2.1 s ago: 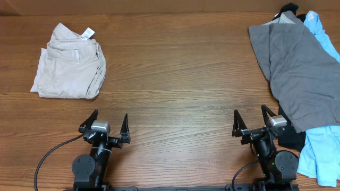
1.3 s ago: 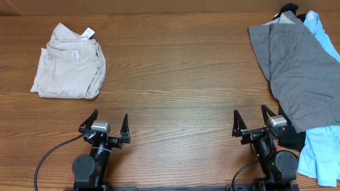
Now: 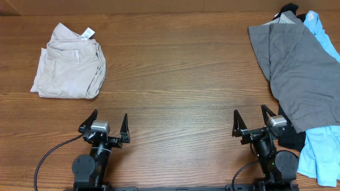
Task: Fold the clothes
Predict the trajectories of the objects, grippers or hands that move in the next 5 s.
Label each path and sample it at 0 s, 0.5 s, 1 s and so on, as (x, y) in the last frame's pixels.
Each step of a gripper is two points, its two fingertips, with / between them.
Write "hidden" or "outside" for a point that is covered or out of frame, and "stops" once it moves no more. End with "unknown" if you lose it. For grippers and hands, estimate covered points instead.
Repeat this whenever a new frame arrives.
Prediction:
robot's left gripper: (98, 111)/(126, 114) (98, 111)/(126, 114) (98, 111)/(126, 115) (94, 101)/(124, 106) (93, 78)/(124, 82) (106, 86)/(132, 87) (116, 83)/(139, 87) (118, 85)/(141, 89) (118, 83)/(143, 89) (118, 83)/(140, 88) (124, 77)/(134, 80)
robot's right gripper: (236, 111)/(262, 106) (236, 111)/(262, 106) (236, 110)/(263, 106) (246, 111)/(276, 106) (245, 96)/(274, 96) (230, 79)/(255, 84) (252, 64)/(273, 72) (264, 69)/(279, 77) (273, 72)/(283, 78) (271, 79)/(272, 80) (281, 58)/(281, 58)

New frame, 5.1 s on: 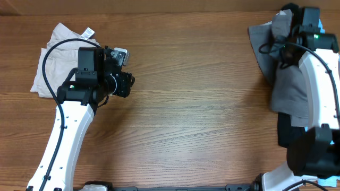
grey shorts: (296, 69) (254, 83) (234, 88) (229, 88) (229, 88) (229, 88) (225, 82) (197, 61) stops
robot's left gripper: (124, 77)/(134, 80) (118, 66)/(130, 69) (99, 63)/(113, 64) (145, 78)/(160, 81) (151, 78)/(165, 79) (157, 75)/(164, 76) (159, 52)/(159, 52) (132, 10)/(158, 9) (126, 55)/(152, 54) (89, 56)/(117, 51) (90, 57)/(117, 53)
robot's right gripper: (280, 54)/(280, 54) (220, 51)/(220, 51) (148, 95)/(174, 87) (218, 63)/(246, 69) (229, 59)/(256, 65) (229, 58)/(256, 64) (229, 58)/(256, 64) (229, 58)/(256, 64) (208, 78)/(232, 81) (164, 105)/(177, 106) (163, 94)/(175, 98)

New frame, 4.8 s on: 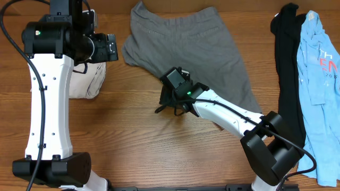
grey shorts: (195, 60) (195, 60) (195, 60) (195, 64) (192, 70) (188, 87) (186, 94) (186, 94) (186, 94) (185, 94) (184, 92)
robot's left gripper: (89, 57)/(117, 52) (90, 57)/(117, 53) (90, 57)/(117, 53) (90, 57)/(117, 52) (90, 56)/(117, 52) (89, 55)/(117, 51) (89, 55)/(117, 51) (113, 54)/(140, 55) (124, 60)/(148, 62) (126, 58)/(149, 60) (129, 56)/(153, 59)
robot's right gripper: (163, 95)/(176, 98) (163, 95)/(177, 100) (174, 94)/(174, 95) (182, 106)/(182, 106) (179, 119)/(179, 119) (181, 118)/(183, 118) (199, 108)/(226, 109) (225, 88)/(250, 102) (218, 111)/(239, 123) (216, 119)/(234, 129) (215, 114)/(231, 125)

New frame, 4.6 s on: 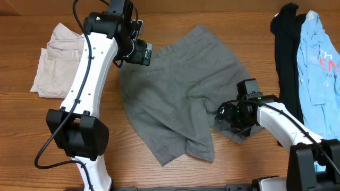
grey shorts: (185, 94) (183, 91) (183, 89) (200, 89) (201, 89) (201, 89) (201, 89) (201, 89) (201, 91) (190, 96) (172, 102)
robot's left gripper: (126, 58)/(150, 60) (129, 56)/(153, 59) (130, 54)/(154, 57) (133, 50)/(156, 54) (129, 69)/(150, 70) (126, 66)/(139, 66) (136, 77)/(136, 77) (121, 81)/(138, 79) (134, 73)/(134, 72) (118, 94)/(118, 94) (91, 101)/(94, 101)
robot's right gripper: (216, 118)/(234, 129) (213, 104)/(228, 115) (231, 80)/(242, 93) (258, 85)/(277, 103) (255, 75)/(276, 92) (250, 74)/(272, 90) stops

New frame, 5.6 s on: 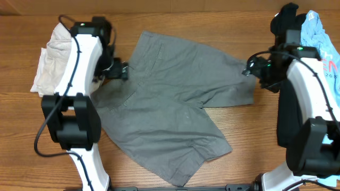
robot's left gripper: (100, 82)/(126, 80) (129, 62)/(154, 68) (129, 61)/(155, 67) (129, 60)/(155, 66) (129, 59)/(155, 65) stops
robot's right gripper: (242, 73)/(261, 85) (236, 83)/(253, 90) (244, 92)/(244, 92) (247, 105)/(248, 105) (239, 118)/(253, 127) (241, 88)/(256, 95) (244, 97)/(247, 98) (249, 105)/(250, 105) (242, 128)/(249, 131) (243, 96)/(258, 105) (227, 99)/(242, 106)

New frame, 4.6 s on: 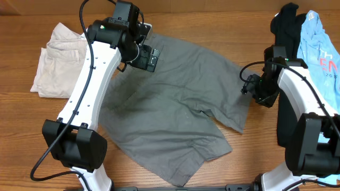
grey shorts: (170, 106) (170, 106) (170, 106) (170, 106) (177, 102) (182, 99) stops
robot's left gripper: (130, 58)/(156, 64) (130, 57)/(156, 63) (130, 56)/(156, 63) (130, 56)/(156, 63) (131, 54)/(156, 61) (132, 48)/(158, 54) (126, 49)/(154, 55) (113, 66)/(145, 70) (117, 69)/(148, 75) (123, 70)/(153, 76) (123, 70)/(153, 77)
robot's right gripper: (243, 93)/(259, 102) (225, 101)/(239, 108) (222, 102)/(236, 109) (220, 103)/(234, 109) (229, 80)/(241, 87) (237, 68)/(257, 80) (243, 59)/(268, 73) (243, 92)/(272, 108) (234, 118)/(257, 133) (237, 125)/(256, 137) (238, 131)/(248, 138)

